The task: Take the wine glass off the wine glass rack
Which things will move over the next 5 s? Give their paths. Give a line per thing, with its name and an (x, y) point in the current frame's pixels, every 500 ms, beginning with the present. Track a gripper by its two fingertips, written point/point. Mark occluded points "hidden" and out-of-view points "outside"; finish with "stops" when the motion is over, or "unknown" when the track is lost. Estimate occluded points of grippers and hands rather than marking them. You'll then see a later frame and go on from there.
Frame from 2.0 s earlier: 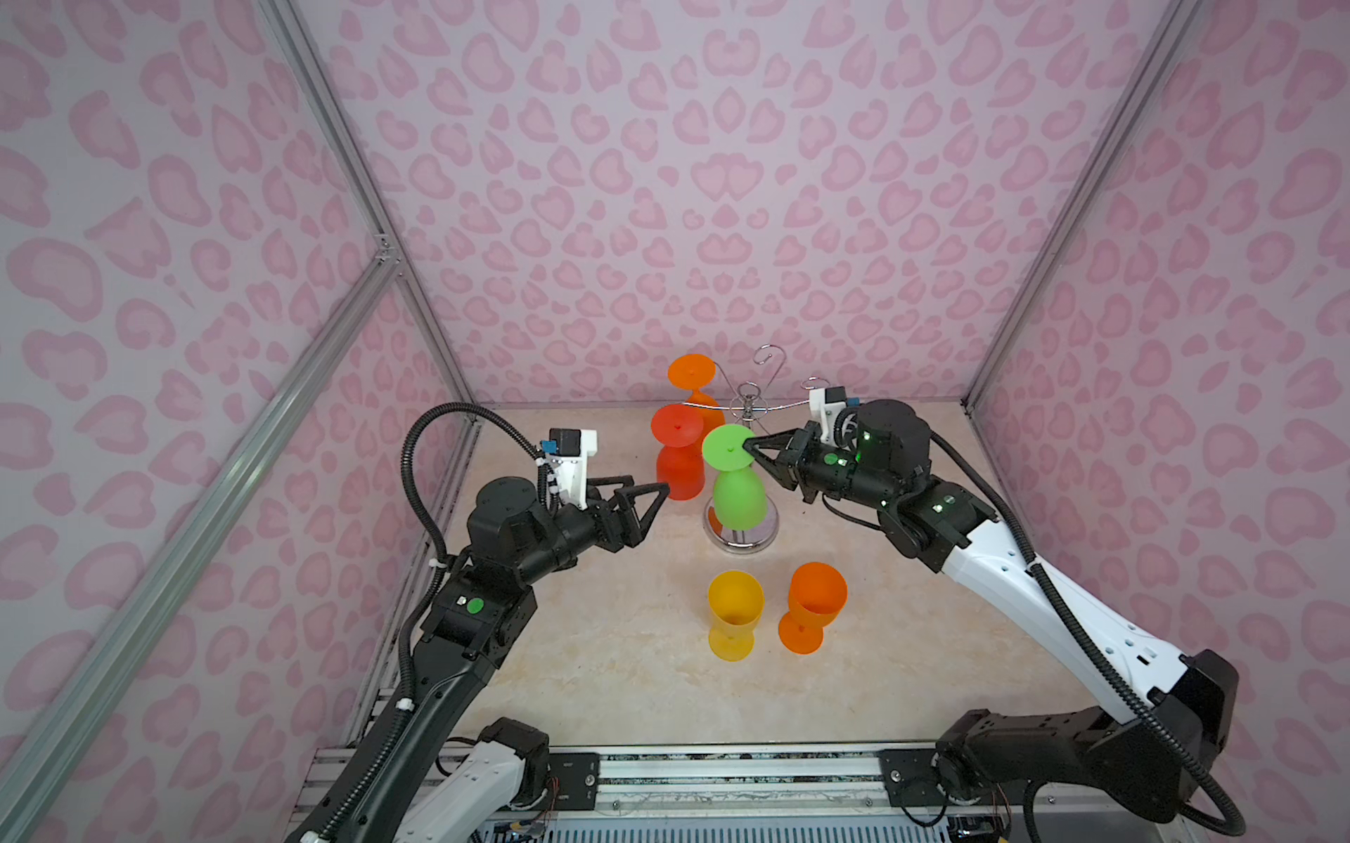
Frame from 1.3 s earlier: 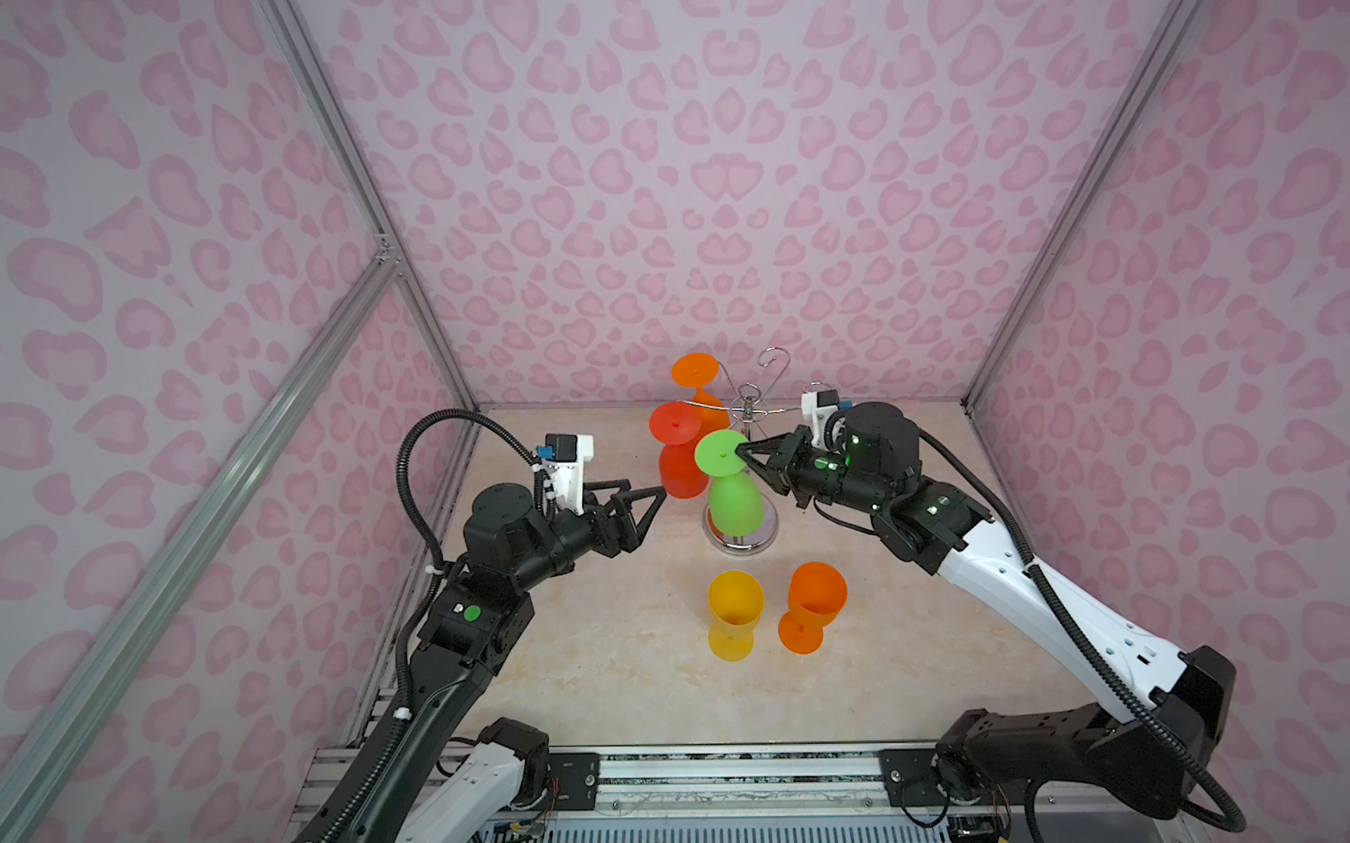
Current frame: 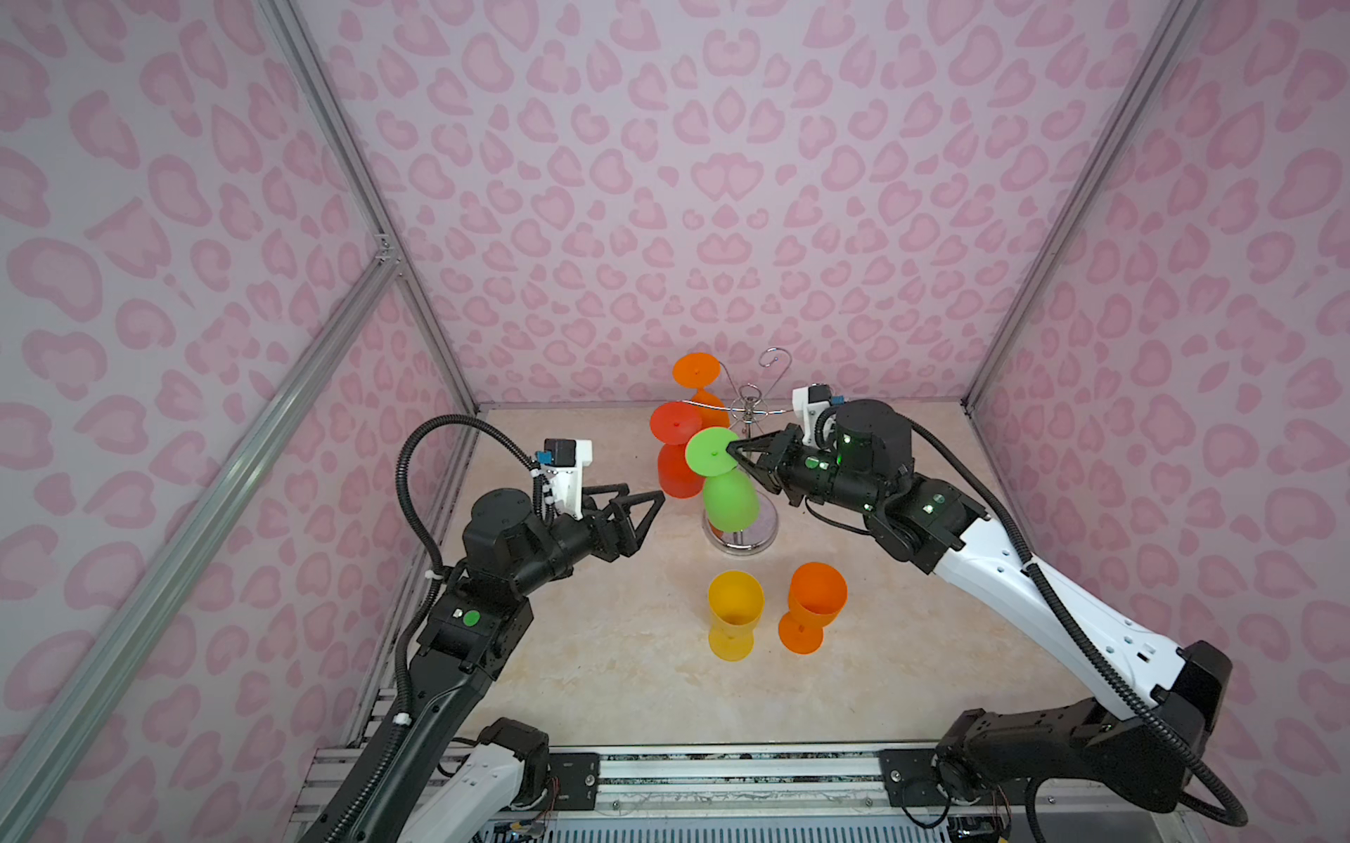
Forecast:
green wine glass: (726, 483) (723, 481) (731, 477) (742, 476) (740, 482) (750, 479) (754, 480) (765, 479) (778, 478) (848, 493) (913, 483)
robot's right gripper: (729, 448)/(729, 448) (725, 444)/(726, 445) (733, 440)/(733, 440) (745, 438)/(746, 439) (744, 444)/(745, 444) (752, 441)/(753, 441) (755, 441)/(756, 441) (763, 441)/(764, 441) (778, 440)/(779, 441) (838, 465)/(839, 466) (929, 454)/(929, 454)

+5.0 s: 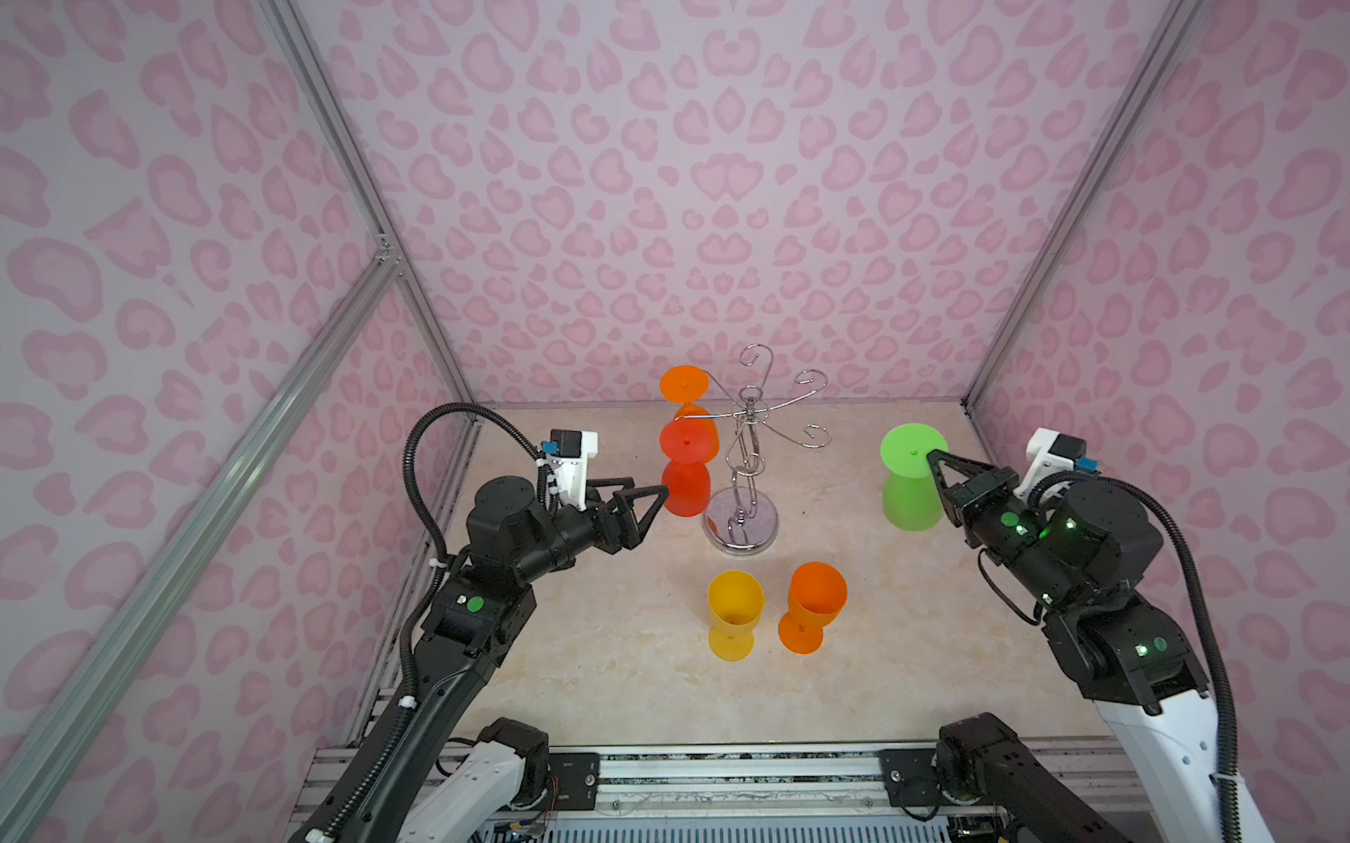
green wine glass: (913, 483) (891, 376) (740, 336) (730, 359) (724, 370) (708, 377) (707, 379) (699, 381) (673, 389) (619, 457) (596, 551)
robot's left gripper: (633, 481)/(666, 490) (650, 464)/(674, 481) (676, 409)/(688, 440) (661, 399)/(675, 430) (658, 398)/(671, 429) (664, 401)/(668, 416) (668, 408)/(668, 410) (664, 410)/(664, 412) (643, 418)/(644, 420) (590, 484)/(592, 486) (590, 555)/(592, 556)
robot's right gripper: (929, 454)/(929, 454) (949, 355)/(948, 355) (815, 330)/(814, 330) (823, 360)/(822, 360) (814, 366)/(812, 366) (798, 362)/(796, 362) (795, 355)/(794, 355) (815, 345)/(786, 354) (876, 329)/(860, 335) (891, 417)/(926, 418) (926, 438)/(965, 444)

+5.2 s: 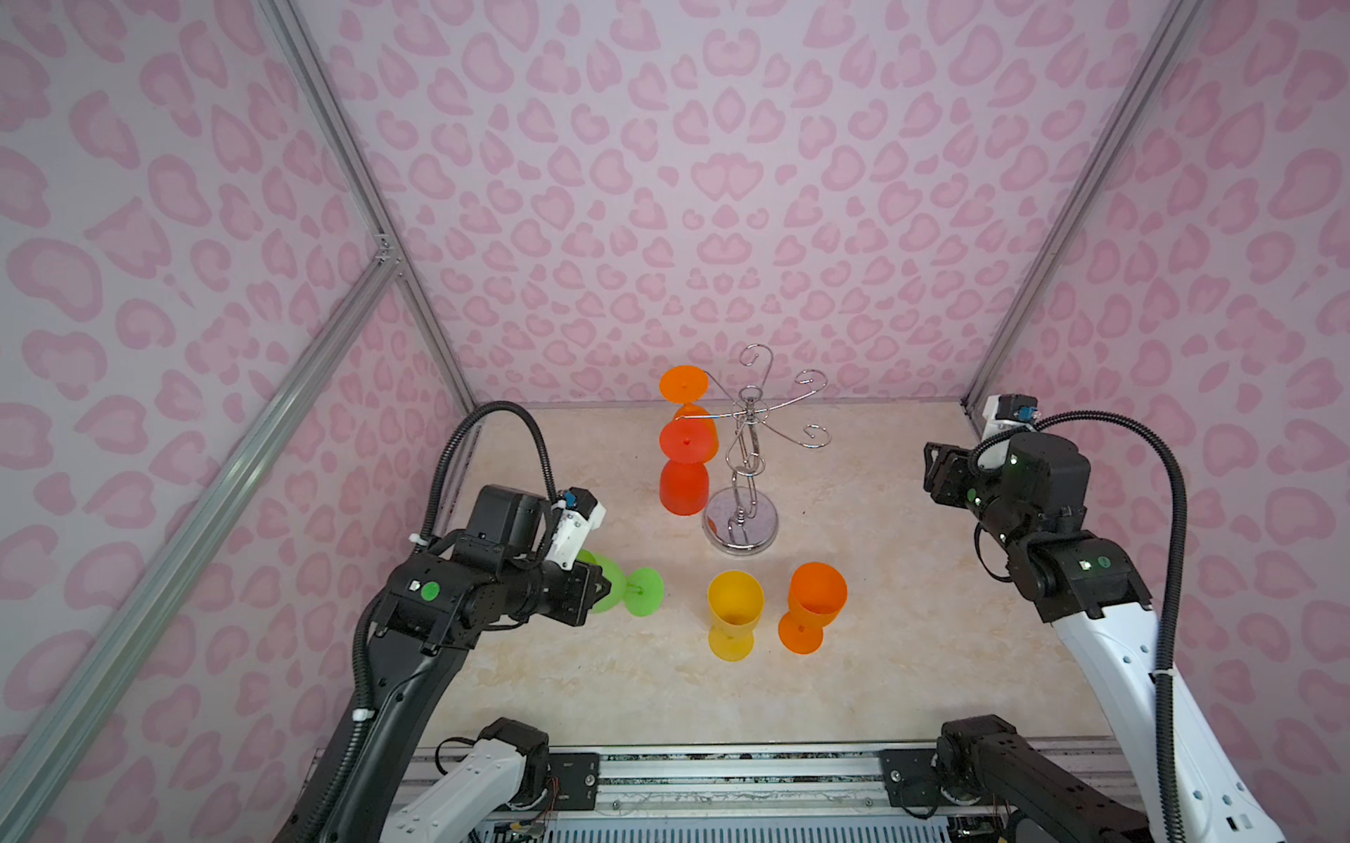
green wine glass: (607, 584) (641, 590) (654, 592) (659, 594) stops
robot's left gripper: (607, 587)/(609, 588) (639, 598)/(641, 599) (656, 603)/(658, 604) (662, 602)/(664, 603) (661, 603)/(674, 609) (652, 584)/(687, 601) (637, 525)/(669, 530) (654, 471)/(661, 454) (663, 462)/(668, 445) (672, 454)/(679, 441) (675, 458)/(682, 448)
robot's right gripper: (927, 446)/(965, 454) (912, 441)/(946, 449) (911, 439)/(944, 448) (907, 438)/(940, 447) (906, 438)/(938, 447) (904, 444)/(936, 454) stops

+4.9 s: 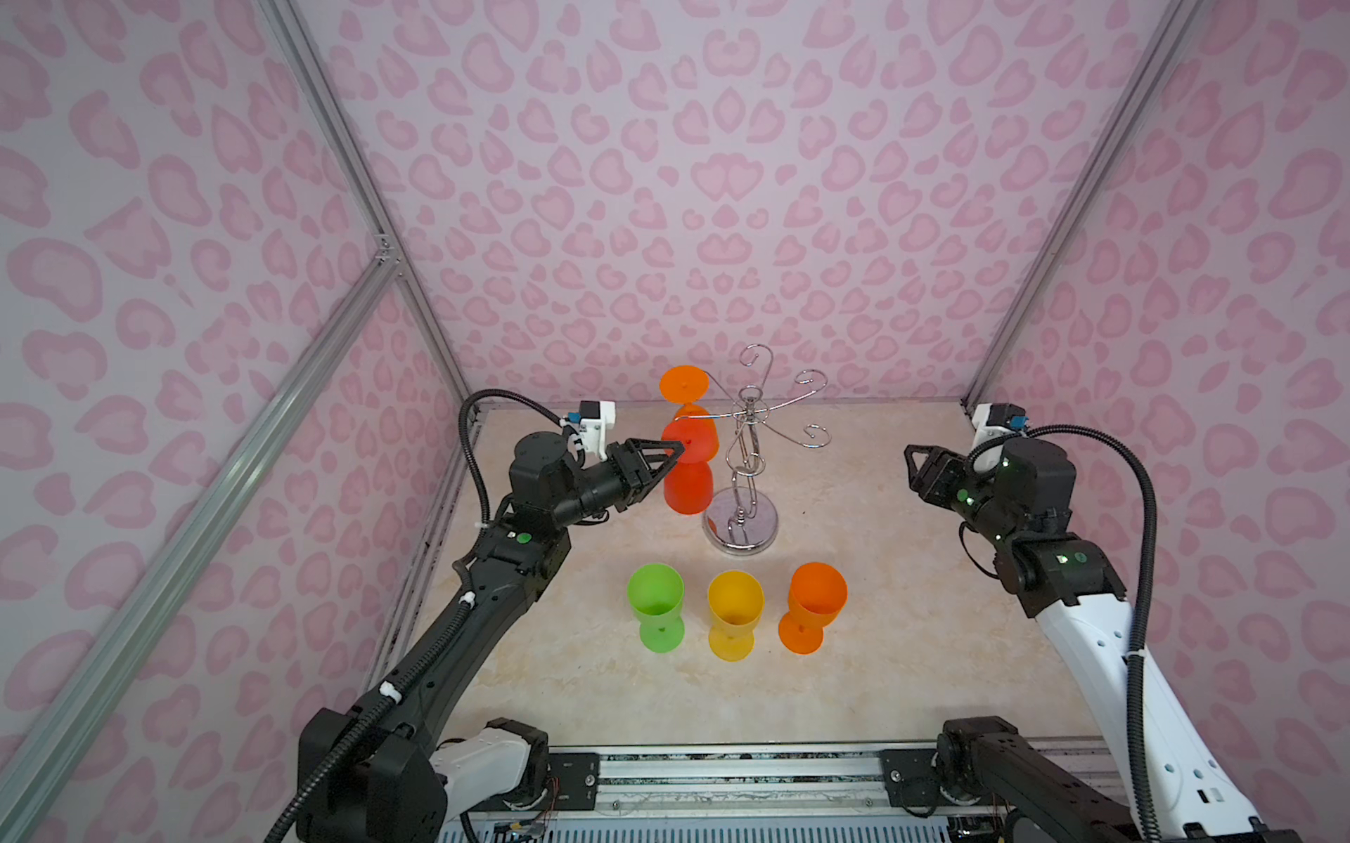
red wine glass: (688, 470) (684, 470) (679, 459) (678, 455) (677, 452) (678, 447) (678, 442) (679, 436) (696, 441) (699, 459) (688, 470)
robot's left gripper: (675, 458)/(682, 447) (677, 455)/(682, 448) (679, 452)/(680, 450) (680, 448)/(681, 447) (673, 442)/(674, 441) (673, 437)/(674, 435) (675, 430)/(675, 428) (675, 422)/(675, 420) (694, 427)/(695, 425) (691, 447)/(691, 446) (664, 480)/(664, 479)

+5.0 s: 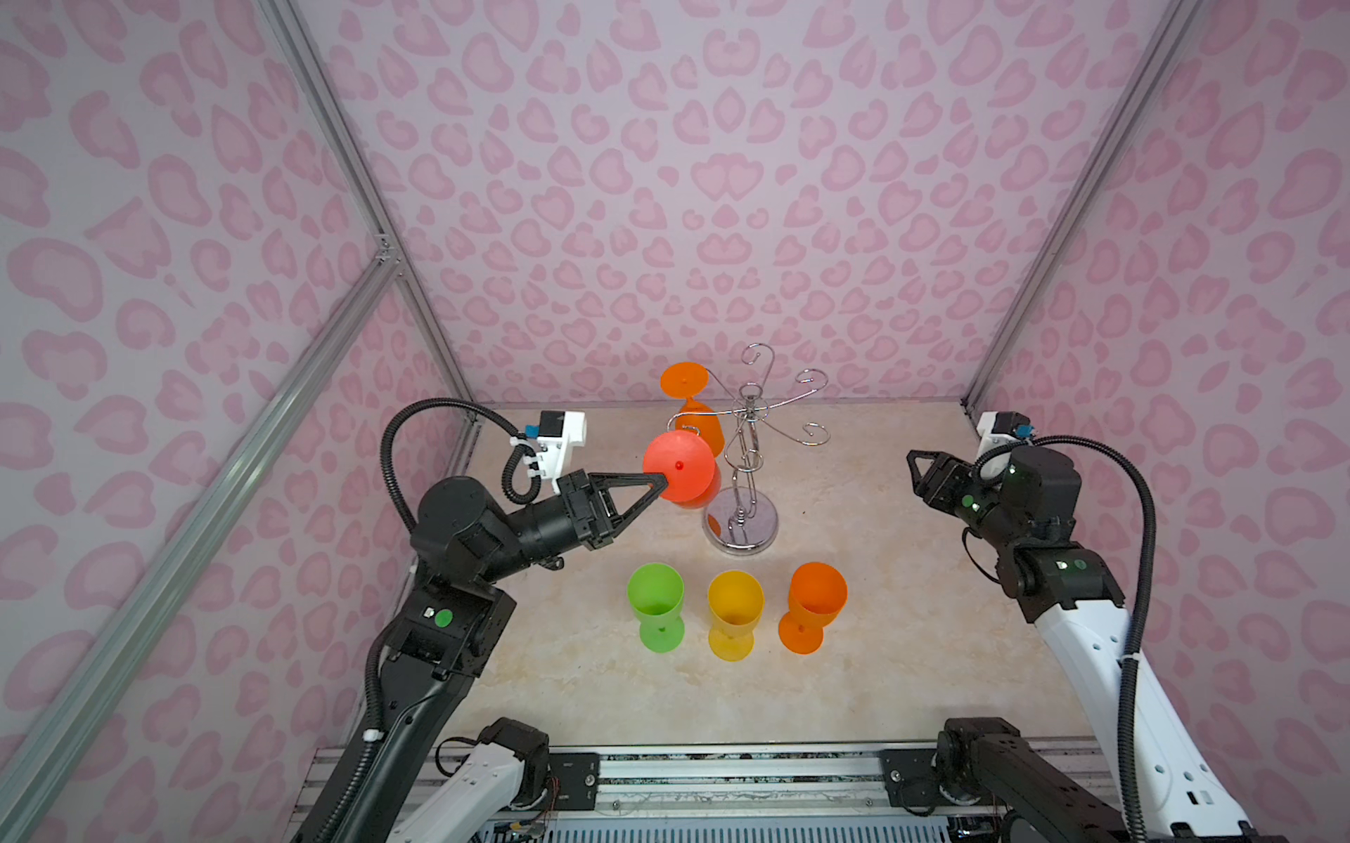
red wine glass: (688, 470) (709, 419) (802, 388) (826, 392) (848, 398) (863, 401) (904, 389) (955, 411) (901, 486) (858, 515) (845, 511)
robot's left gripper: (664, 480)/(664, 479) (674, 448)/(674, 449) (741, 418)/(739, 418) (772, 419)/(770, 418) (774, 412)/(771, 412) (778, 398)/(765, 396) (797, 418)/(766, 413) (786, 432)/(768, 439) (674, 415)/(696, 417) (629, 437)/(663, 435) (622, 440)/(658, 439)
robot's right gripper: (910, 454)/(937, 465) (892, 428)/(905, 433) (902, 412)/(891, 403) (894, 427)/(875, 408) (892, 428)/(883, 417) (905, 439)/(905, 438) (936, 408)/(936, 408) (951, 425)/(952, 425) (901, 482)/(902, 482) (850, 518)/(851, 518) (834, 519)/(834, 519)

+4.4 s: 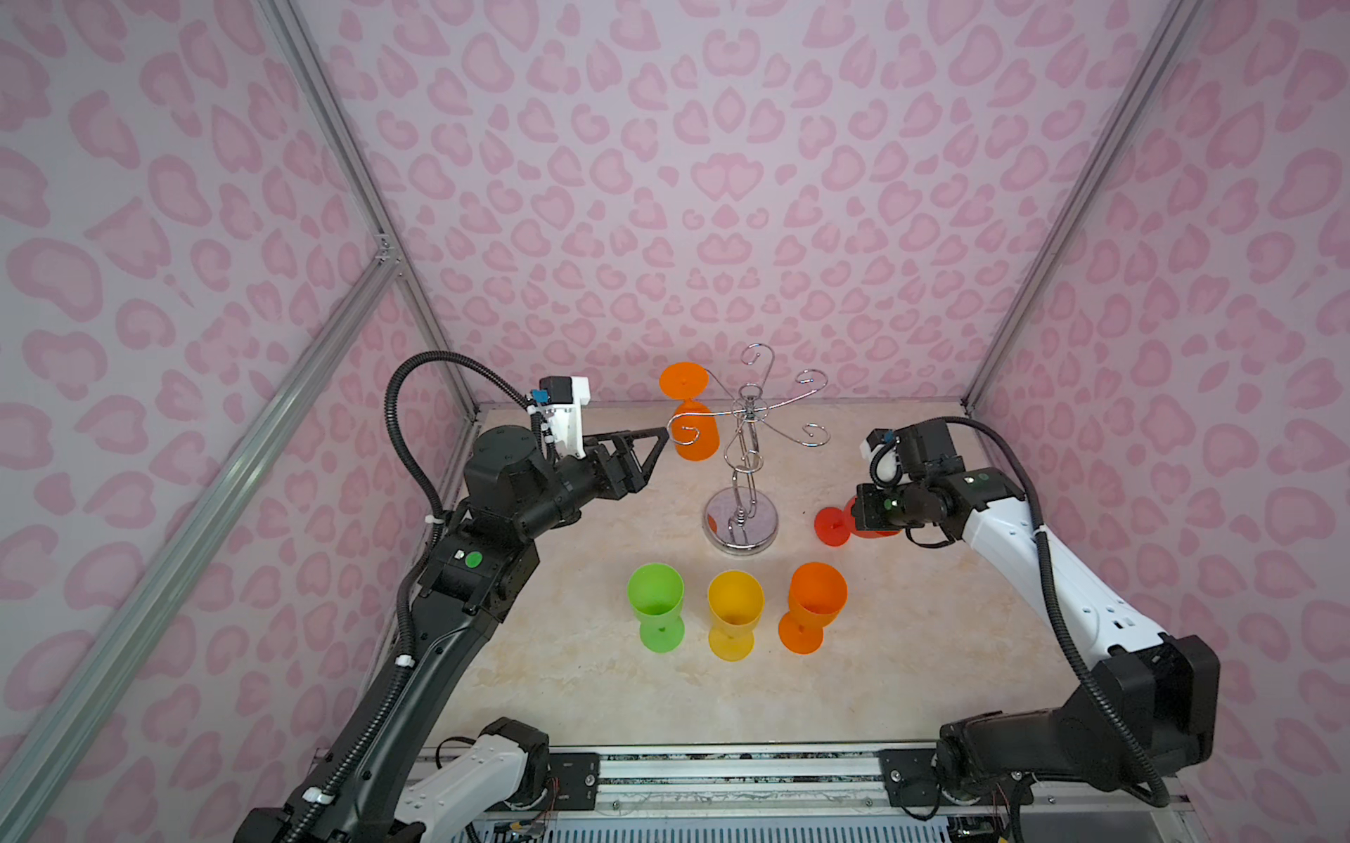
red wine glass: (861, 516) (848, 512) (835, 507) (824, 503) stops
robot's left gripper: (634, 435)/(666, 433) (623, 440)/(658, 439) (621, 440)/(657, 440) (621, 447)/(656, 447) (609, 447)/(639, 439) (638, 419)/(648, 399) (653, 411)/(658, 385) (657, 410)/(659, 389) (673, 394)/(672, 380) stops
robot's right gripper: (853, 512)/(854, 512) (837, 521)/(838, 521) (830, 519)/(836, 518) (822, 507)/(839, 504) (838, 491)/(858, 487) (894, 469)/(917, 469) (902, 470)/(927, 472) (898, 470)/(922, 472) stops

